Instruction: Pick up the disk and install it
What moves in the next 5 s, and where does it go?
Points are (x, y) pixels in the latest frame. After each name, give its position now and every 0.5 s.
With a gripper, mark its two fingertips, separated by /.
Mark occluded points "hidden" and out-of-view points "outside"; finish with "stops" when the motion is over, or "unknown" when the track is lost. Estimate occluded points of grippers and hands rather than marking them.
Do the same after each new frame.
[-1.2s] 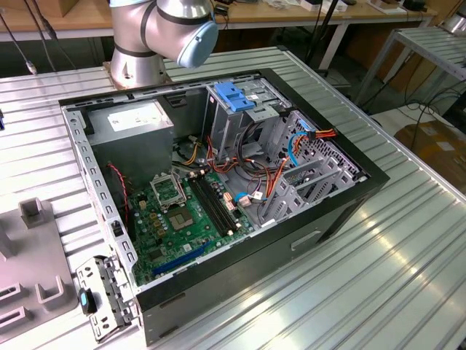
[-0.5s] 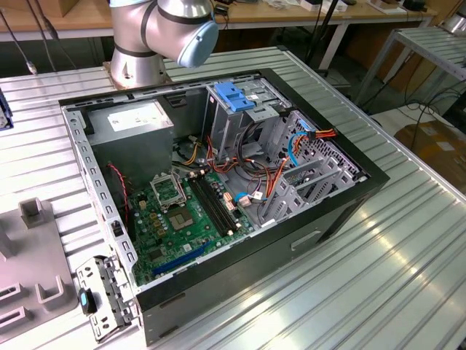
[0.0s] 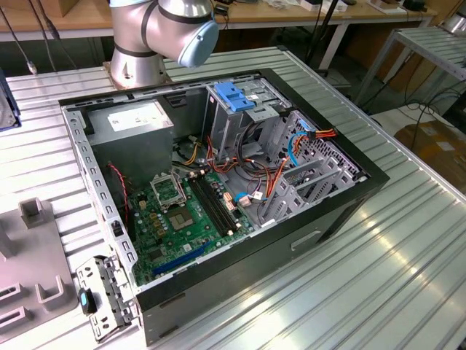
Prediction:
hard disk in blue caddy: (3, 98) (4, 89) (5, 82) (5, 75) (6, 70) (7, 67) (8, 66) (11, 64) (17, 63) (24, 62) (32, 61)

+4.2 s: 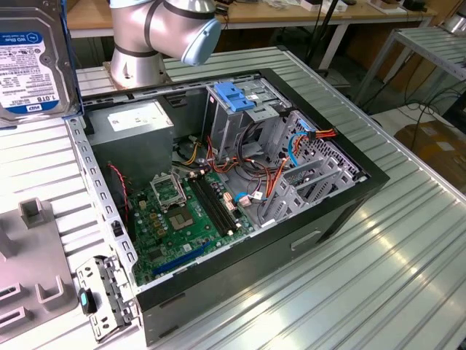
hard disk in blue caddy: (20, 63) (27, 62) (35, 61) (43, 60) (52, 59) (61, 59) (70, 58) (81, 56) (91, 56) (101, 55) (111, 53)
gripper: outside outside outside (3, 35)/(7, 49) (14, 34)/(18, 48) (24, 33)/(29, 47) (35, 33)/(40, 46) (48, 31)/(54, 44) (58, 31)/(64, 43) (70, 30)/(76, 42) (81, 29)/(88, 41)

